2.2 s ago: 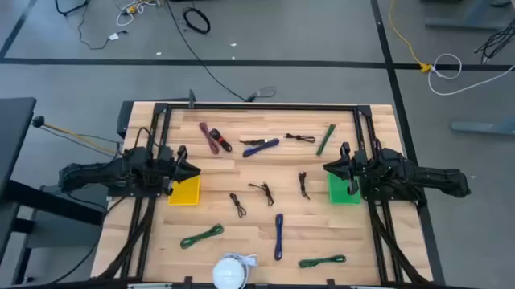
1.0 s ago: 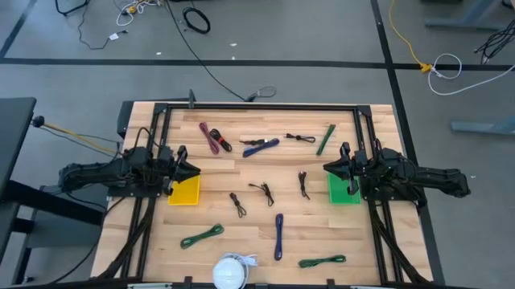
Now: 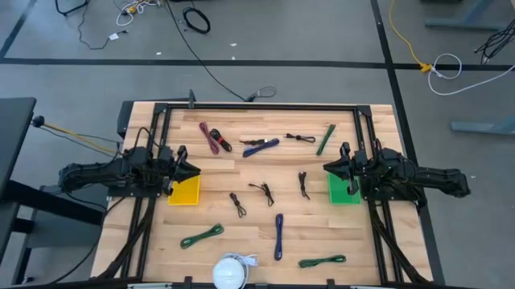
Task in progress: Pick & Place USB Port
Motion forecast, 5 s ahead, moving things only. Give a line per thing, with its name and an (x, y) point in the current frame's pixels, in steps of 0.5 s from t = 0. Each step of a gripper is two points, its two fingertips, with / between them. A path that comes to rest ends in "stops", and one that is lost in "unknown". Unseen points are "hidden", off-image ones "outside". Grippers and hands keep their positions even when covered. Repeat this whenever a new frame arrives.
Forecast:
robot's left gripper: (201, 171)/(200, 173) (200, 169)/(199, 172) (201, 166)/(200, 169) (201, 159)/(201, 162) (200, 150)/(200, 153) stops
robot's right gripper: (324, 169)/(323, 167) (324, 168)/(323, 166) (325, 159)/(325, 157) (338, 138)/(339, 136) (330, 115)/(332, 113) (324, 121)/(335, 117) (323, 131)/(333, 127) (323, 137)/(334, 134) (322, 142)/(333, 139) (325, 143)/(327, 142) (328, 131)/(328, 131)

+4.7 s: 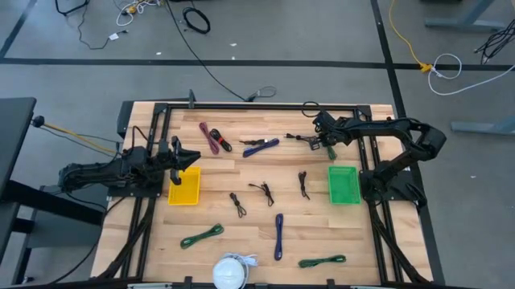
dark green cable bundle: (328, 144) (333, 132) (342, 163) (339, 177) (343, 179) (343, 180) (343, 181) (343, 181) (342, 177) (340, 175) (336, 181)
robot's right gripper: (325, 141)/(326, 141) (326, 129)/(327, 128) (333, 155)/(333, 155) (335, 177)/(336, 177) (342, 179)/(342, 179) (342, 178)/(346, 177) (340, 178)/(348, 176) (338, 179)/(345, 178) (341, 176)/(341, 175) (338, 173)/(341, 172) (322, 180)/(328, 177)

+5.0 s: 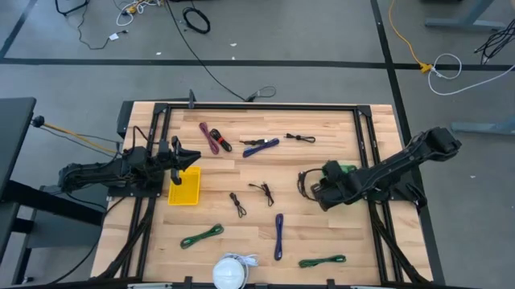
green cable bundle: (322, 261) (322, 261) (322, 261) (322, 261) (322, 262) (323, 264) (327, 269) (320, 236) (319, 194) (336, 176) (342, 175)
robot's right gripper: (322, 180)/(328, 177) (302, 215)/(304, 212) (304, 260)/(306, 255) (309, 266)/(313, 259) (317, 263)/(321, 256) (320, 266)/(324, 258) (322, 263)/(322, 263) (308, 232)/(308, 232) (313, 188)/(313, 188) (335, 167)/(335, 167) (342, 168)/(342, 168)

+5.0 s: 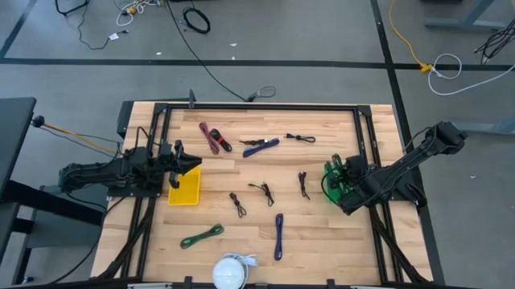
black USB cable: (300, 138) (300, 138) (300, 138) (300, 138) (300, 138) (300, 138) (300, 138) (301, 138) (301, 138) (289, 139) (270, 142)
robot's left gripper: (202, 159)/(202, 161) (202, 159)/(202, 161) (202, 159)/(202, 161) (202, 157)/(202, 160) (202, 157)/(202, 160) (202, 157)/(202, 160) (202, 157)/(202, 160) (202, 157)/(202, 160) (202, 157)/(202, 160) (201, 156)/(201, 158) (211, 144)/(211, 152)
robot's right gripper: (342, 168)/(342, 168) (342, 171)/(342, 170) (340, 169)/(344, 168) (324, 143)/(328, 140) (304, 134)/(308, 129) (298, 145)/(302, 138) (298, 141)/(301, 136) (300, 142)/(302, 140) (301, 144)/(301, 143) (288, 141)/(288, 141) (266, 145)/(266, 145)

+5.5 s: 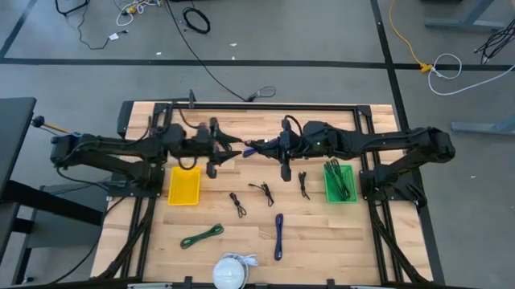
black USB cable: (251, 144) (252, 144) (253, 144) (240, 144) (219, 152) (191, 173) (180, 184) (180, 189) (185, 185) stops
robot's left gripper: (243, 140)/(242, 151) (257, 139)/(256, 151) (257, 140)/(257, 141) (253, 138)/(254, 139) (211, 145)/(211, 146) (186, 165)/(186, 165) (185, 175)/(186, 175) (184, 177)/(186, 178) (184, 177)/(187, 178) (187, 167)/(193, 171) (194, 142)/(198, 148)
robot's right gripper: (259, 152)/(259, 152) (258, 149)/(258, 149) (257, 150)/(257, 147) (260, 145)/(262, 135) (274, 138)/(278, 128) (275, 137)/(278, 129) stops

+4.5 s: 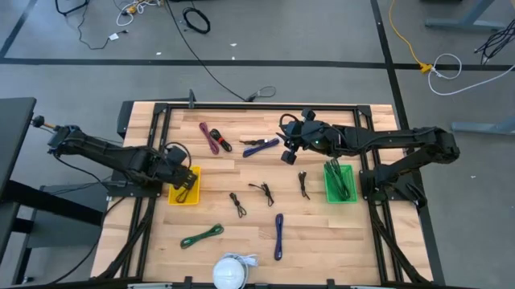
yellow tray: (184, 185) (184, 185) (186, 183) (188, 180) (190, 177) (189, 180) (189, 184) stops
robot's left gripper: (187, 167)/(193, 171) (194, 142)/(198, 148) (207, 142)/(207, 149) (212, 146)/(209, 152) (210, 145)/(208, 151) (202, 149)/(201, 155) (197, 154)/(196, 160) (210, 145)/(208, 151) (216, 140)/(213, 146) (217, 144)/(214, 149) (214, 145)/(213, 145)

